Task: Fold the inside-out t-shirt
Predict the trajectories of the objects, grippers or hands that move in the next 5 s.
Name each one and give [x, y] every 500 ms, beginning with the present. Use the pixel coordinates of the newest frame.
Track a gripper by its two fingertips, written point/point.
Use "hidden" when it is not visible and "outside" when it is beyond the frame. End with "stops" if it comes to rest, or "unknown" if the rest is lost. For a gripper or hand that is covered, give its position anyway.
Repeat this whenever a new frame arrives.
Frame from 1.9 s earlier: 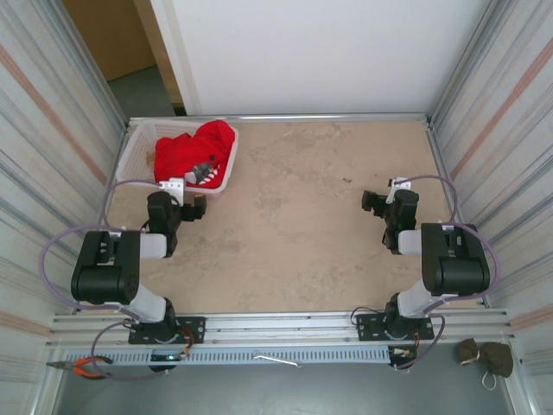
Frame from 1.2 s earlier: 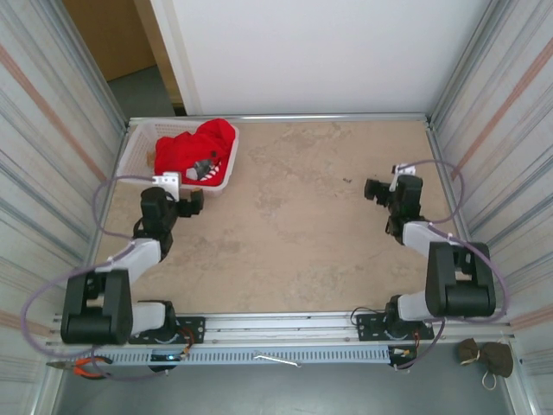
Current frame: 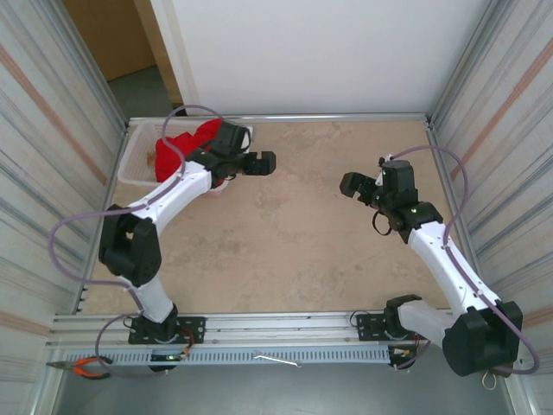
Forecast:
white plastic basket: [178, 155] [178, 155] [215, 160] [283, 171] [288, 171] [326, 166] [354, 163] [365, 159] [393, 149] [407, 144] [407, 144]
red t-shirt: [195, 153] [195, 153] [231, 159] [297, 171] [301, 172] [336, 172] [365, 169] [377, 164] [404, 156] [415, 153] [414, 153]
tan garment: [180, 159] [180, 159] hidden hidden [282, 176] [320, 169] hidden [367, 160] [391, 156] [404, 155] [404, 155]
robot's left gripper: [242, 161]/[270, 162] [224, 155]/[253, 157] [251, 164]/[278, 172] [298, 178]/[325, 190] [240, 214]/[265, 209] [275, 185]/[298, 180] [274, 159]/[296, 153] [214, 192]/[235, 178] [205, 217]/[226, 203] [202, 225]/[223, 211] [204, 227]/[227, 215]
robot's right gripper: [347, 181]/[374, 191] [352, 187]/[380, 197] [360, 191]/[389, 201] [363, 185]/[390, 196] [316, 183]/[335, 185] [343, 186]/[360, 191] [321, 177]/[343, 180] [277, 174]/[298, 176] [330, 150]/[348, 160] [338, 144]/[353, 156] [355, 122]/[378, 139]

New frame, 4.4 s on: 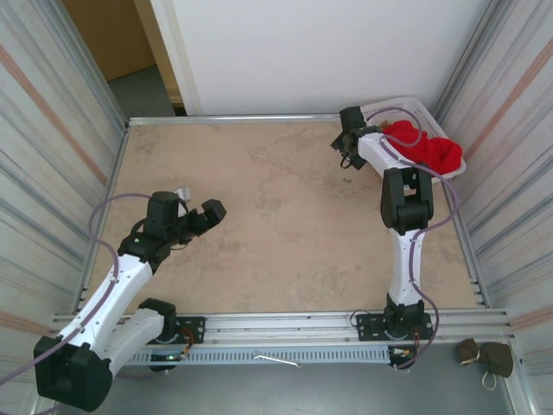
red t-shirt: [415, 153] [415, 153] [412, 149] [404, 129] [297, 101] [239, 186] [232, 208] [231, 208] [254, 208] [270, 207] [271, 207]
robot's left gripper: [202, 224]/[224, 210] [203, 227]/[226, 214] [209, 225]/[231, 214] [210, 223]/[232, 212] [207, 216]/[230, 206] [186, 224]/[210, 211] [169, 242]/[190, 223] [168, 248]/[186, 226] [181, 243]/[201, 224] [225, 245]/[243, 238] [244, 244]/[256, 240]
robot's right gripper: [341, 147]/[356, 160] [335, 130]/[356, 144] [408, 143]/[426, 164] [406, 123]/[406, 124] [336, 49]/[337, 50] [315, 176]/[331, 185] [274, 215]/[293, 214] [262, 212]/[262, 212] [323, 173]/[324, 173] [333, 200]/[333, 200] [333, 200]/[333, 200]

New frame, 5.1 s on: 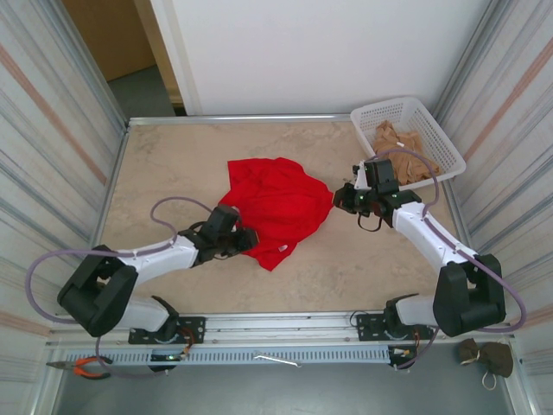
red t-shirt: [271, 207] [274, 190] [275, 184] [274, 182] [274, 179] [288, 196] [287, 202] [292, 200] [305, 186] stops
robot's left gripper: [247, 243]/[256, 240] [227, 173]/[227, 172] [191, 91]/[192, 91] [181, 87]/[182, 87] [187, 104]/[187, 104] [284, 176]/[284, 176] [300, 180]/[300, 180] [301, 178]/[302, 178] [229, 200]/[244, 193] [221, 222]/[238, 213] [226, 212]/[239, 205]
robot's right gripper: [334, 199]/[334, 199] [351, 150]/[351, 150] [374, 98]/[374, 98] [340, 137]/[340, 137] [330, 162]/[330, 162] [343, 174]/[361, 182] [316, 201]/[337, 192] [303, 179]/[308, 177] [356, 136]/[356, 136] stops

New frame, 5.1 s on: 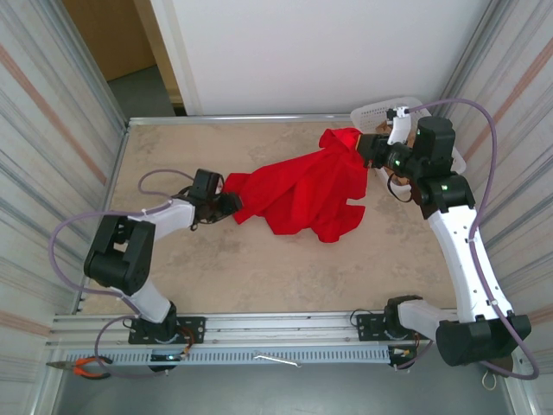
red t-shirt: [307, 188] [302, 176] [270, 126] [280, 164] [288, 200] [288, 204] [288, 204] [288, 204] [284, 178] [280, 152] [279, 136]
robot's left gripper: [227, 211]/[239, 205] [211, 168]/[211, 168] [143, 69]/[143, 69] [158, 110]/[158, 110] [215, 165]/[221, 158] [231, 180]/[241, 176] [229, 181]/[239, 178] [227, 186]/[239, 184] [233, 182]/[233, 182] [210, 127]/[210, 127] [142, 62]/[142, 62]
robot's right gripper: [358, 137]/[358, 137] [378, 117]/[378, 117] [406, 75]/[406, 75] [407, 95]/[407, 95] [367, 144]/[367, 144] [364, 149]/[364, 149] [364, 148]/[364, 149] [364, 148]/[364, 148] [364, 148]/[364, 148] [379, 125]/[379, 125] [415, 82]/[415, 82]

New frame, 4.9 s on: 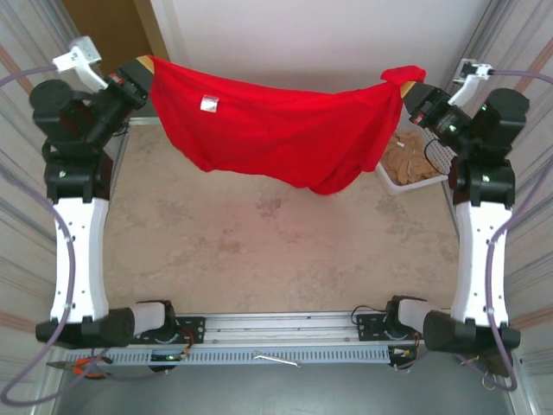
red t-shirt: [276, 131] [287, 156] [276, 160] [266, 95] [273, 161] [273, 185] [273, 186] [273, 186] [272, 193] [269, 198] [264, 203]
robot's left gripper: [149, 61]/[149, 61] [149, 79]/[149, 79] [178, 95]/[178, 95] [147, 45]/[147, 45] [237, 247]/[237, 247] [217, 261]/[233, 257] [213, 194]/[228, 184] [210, 188]/[223, 178] [199, 213]/[208, 200] [191, 243]/[198, 228] [220, 168]/[235, 159]
robot's right gripper: [407, 85]/[407, 85] [420, 80]/[420, 80] [353, 70]/[353, 70] [350, 38]/[350, 38] [332, 218]/[333, 219] [358, 204]/[372, 210] [323, 199]/[325, 200] [338, 217]/[338, 218] [346, 208]/[346, 208] [338, 192]/[340, 194] [336, 180]/[351, 185]

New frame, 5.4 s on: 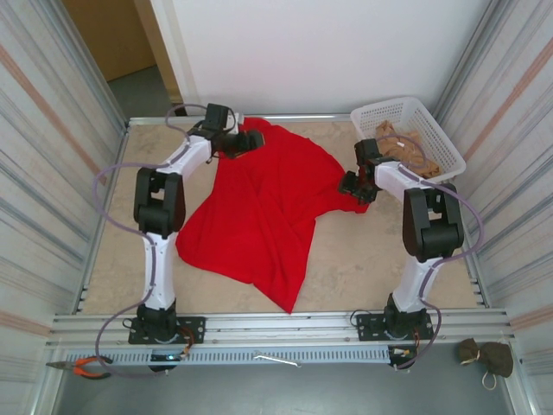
red t-shirt: [261, 207] [255, 207] [240, 211] [240, 211] [240, 211] [242, 212] [267, 214] stops
robot's left gripper: [248, 150]/[262, 144] [233, 167]/[245, 156] [203, 182]/[214, 168] [199, 168]/[211, 154] [200, 228]/[214, 215] [207, 242]/[222, 229] [211, 235]/[228, 226] [210, 271]/[228, 269] [206, 284]/[224, 284] [211, 287]/[213, 287] [209, 278]/[209, 278]
robot's right gripper: [343, 191]/[358, 196] [349, 188]/[349, 188] [328, 179]/[341, 183] [304, 198]/[321, 200] [285, 251]/[305, 249] [308, 244]/[309, 245] [340, 226]/[357, 231] [344, 240]/[361, 245] stops

